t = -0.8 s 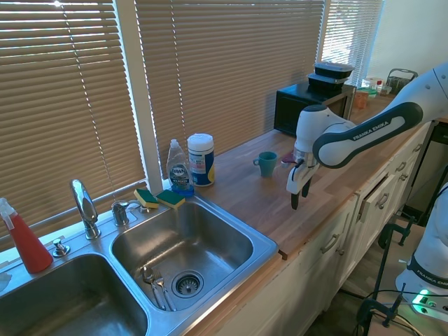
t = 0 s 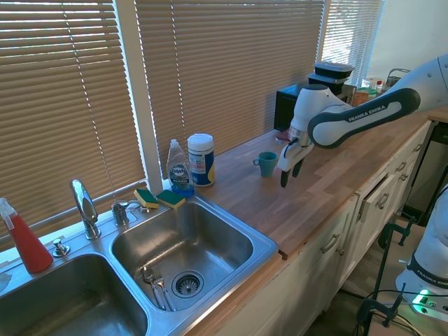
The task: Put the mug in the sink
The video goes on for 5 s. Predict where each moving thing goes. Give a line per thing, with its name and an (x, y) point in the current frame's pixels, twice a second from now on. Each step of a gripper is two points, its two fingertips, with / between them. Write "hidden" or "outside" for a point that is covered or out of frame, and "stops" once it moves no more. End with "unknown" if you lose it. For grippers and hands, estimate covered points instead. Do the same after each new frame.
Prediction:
teal mug: (267, 164) (267, 164) (267, 164) (267, 164) (267, 164) (267, 164) (269, 166) (271, 163) (263, 161) (236, 184) (218, 209)
robot gripper: (283, 187)/(294, 177) (261, 165)/(275, 158) (253, 158)/(269, 153) (255, 164)/(270, 158) (257, 169)/(271, 162) (260, 169)/(271, 163) (263, 169)/(268, 165) (264, 165)/(268, 162) (256, 162)/(260, 159) (228, 188)/(232, 183) (210, 213)/(215, 208)

